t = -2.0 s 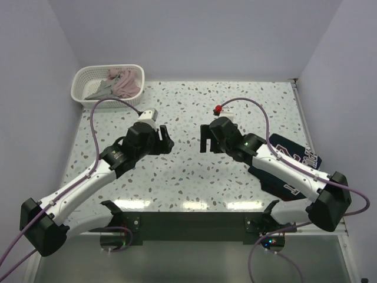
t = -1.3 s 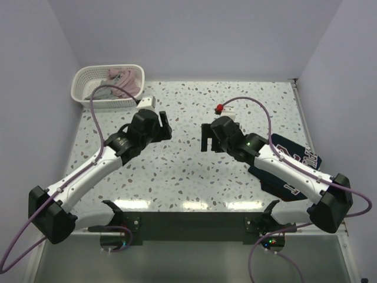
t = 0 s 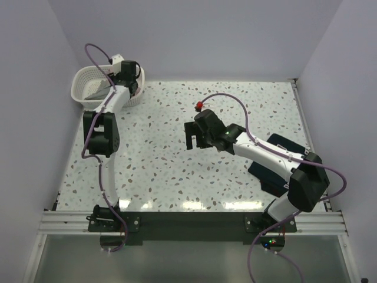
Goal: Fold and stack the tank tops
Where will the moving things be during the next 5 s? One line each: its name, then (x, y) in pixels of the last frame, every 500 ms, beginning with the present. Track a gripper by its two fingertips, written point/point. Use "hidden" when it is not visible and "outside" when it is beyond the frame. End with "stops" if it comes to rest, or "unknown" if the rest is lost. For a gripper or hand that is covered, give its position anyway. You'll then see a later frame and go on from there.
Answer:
pink tank top: (125, 83) (125, 83) (125, 83) (126, 82) (145, 61) (161, 106) (172, 147) (173, 152) (177, 147) (186, 136) (191, 138)
robot's left gripper: (116, 89)/(127, 84) (116, 93)/(125, 89) (120, 89)/(120, 89) (116, 58)/(116, 58) (131, 19)/(131, 19) (135, 54)/(148, 51) (136, 135)/(142, 132) (145, 166)/(151, 163) (154, 172)/(157, 171) (158, 173)/(158, 173) (182, 173)/(183, 173)
robot's right gripper: (188, 143)/(207, 140) (187, 144)/(206, 141) (187, 144)/(206, 140) (185, 140)/(204, 137) (187, 133)/(207, 130) (199, 126)/(220, 126) (187, 160)/(206, 157) (187, 176)/(200, 174) (216, 147)/(216, 147) (224, 98)/(230, 99) (224, 114)/(241, 117)

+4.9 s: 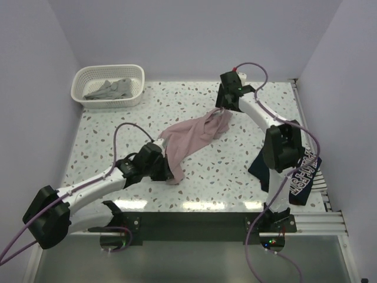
pink tank top: (191, 137) (189, 139) (187, 139) (186, 139) (186, 139) (186, 139) (186, 139) (187, 140) (195, 143) (201, 145) (202, 142)
robot's left gripper: (173, 176)/(173, 176) (195, 173)/(202, 175) (148, 143)/(154, 141) (140, 146)/(146, 144) (140, 147)/(146, 145) (140, 148)/(146, 146) (141, 150)/(146, 148) (142, 159)/(145, 158) (146, 161)/(149, 160) (166, 170)/(171, 168) (178, 167)/(183, 166)
robot's right gripper: (222, 106)/(238, 109) (224, 136)/(241, 140) (180, 175)/(190, 171) (165, 185)/(174, 181) (169, 180)/(173, 179) (168, 181)/(173, 179) (168, 182)/(172, 180) (184, 171)/(184, 171) (231, 150)/(231, 150) (240, 153)/(240, 153) (242, 152)/(242, 152)

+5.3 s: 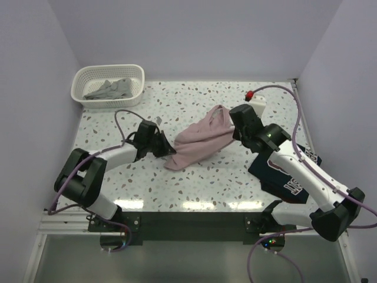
pink tank top: (202, 140) (196, 134) (203, 149) (203, 149) (203, 148) (205, 134) (209, 113) (190, 130) (193, 124) (198, 121) (199, 135)
robot's left gripper: (175, 152)/(175, 152) (158, 130)/(161, 129) (156, 159)/(161, 158) (165, 174)/(172, 173) (170, 175)/(170, 175) (154, 86)/(154, 86) (111, 62)/(111, 62) (155, 55)/(155, 55) (134, 30)/(134, 30) (150, 154)/(150, 154) (148, 167)/(149, 167)
robot's right gripper: (241, 130)/(241, 130) (243, 137)/(243, 137) (245, 150)/(245, 150) (243, 149)/(243, 149) (243, 149)/(243, 149) (256, 90)/(256, 90) (304, 72)/(304, 72) (234, 67)/(234, 67) (245, 50)/(245, 50) (239, 160)/(239, 160) (243, 176)/(243, 176)

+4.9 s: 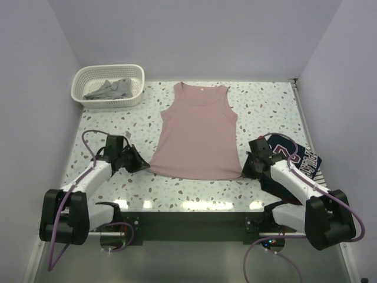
pink tank top: (199, 134) (200, 138) (200, 138) (200, 138) (200, 138) (200, 139) (200, 142) (202, 145) (202, 145) (199, 145) (194, 144)
robot's left gripper: (149, 166)/(149, 166) (144, 172)/(150, 168) (141, 132)/(146, 129) (111, 93)/(116, 90) (117, 100)/(122, 97) (120, 105)/(125, 102) (135, 119)/(140, 116) (157, 134)/(161, 131) (157, 133)/(160, 131) (156, 126)/(156, 126) (147, 120)/(147, 120)
robot's right gripper: (242, 175)/(242, 175) (241, 179)/(252, 184) (188, 164)/(194, 164) (143, 177)/(147, 176) (147, 175)/(151, 174) (150, 177)/(153, 175) (159, 187)/(159, 187) (171, 192)/(171, 192) (172, 193)/(172, 193) (171, 194)/(171, 194) (151, 192)/(151, 192)

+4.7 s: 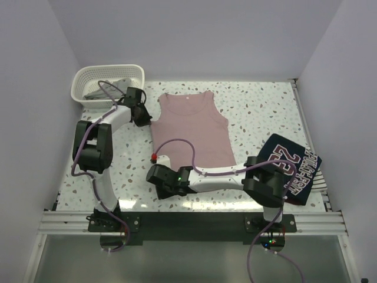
pink tank top: (193, 144) (194, 144) (195, 145) (196, 145) (197, 146) (197, 146) (192, 146) (186, 146) (181, 146) stops
robot's left gripper: (150, 123)/(150, 123) (152, 116)/(152, 116) (168, 116)/(168, 116) (177, 118)/(177, 118) (180, 122)/(180, 122) (178, 119)/(185, 118) (174, 119)/(174, 119) (171, 125)/(171, 125) (165, 110)/(169, 108) (174, 114)/(178, 113) (205, 164)/(211, 165)
robot's right gripper: (159, 195)/(159, 195) (160, 188)/(160, 188) (175, 190)/(175, 190) (183, 192)/(183, 192) (188, 193)/(188, 193) (193, 189)/(199, 189) (184, 186)/(185, 186) (163, 186)/(164, 186) (156, 179)/(161, 178) (198, 133)/(203, 134) (215, 135)/(221, 137)

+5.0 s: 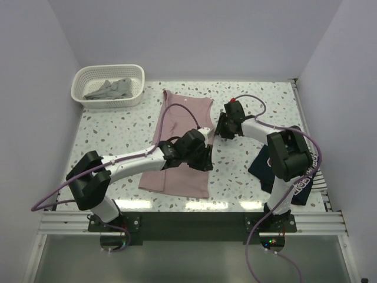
pink tank top: (181, 146) (181, 146) (181, 146) (181, 146) (181, 146) (181, 146) (181, 146) (186, 148) (193, 149) (190, 149) (187, 149)
robot's left gripper: (206, 166)/(212, 168) (204, 188)/(209, 191) (204, 191)/(209, 193) (204, 193)/(209, 196) (206, 195)/(209, 197) (204, 194)/(204, 194) (205, 194)/(205, 194) (209, 197)/(209, 197) (210, 199)/(210, 199) (194, 193)/(194, 193) (181, 195)/(181, 195)
robot's right gripper: (215, 134)/(221, 136) (215, 134)/(221, 137) (215, 132)/(222, 135) (216, 133)/(222, 136) (215, 133)/(222, 135) (213, 132)/(221, 135) (212, 132)/(219, 135) (218, 133)/(218, 133) (227, 133)/(227, 133) (213, 125)/(213, 125) (196, 126)/(196, 126)

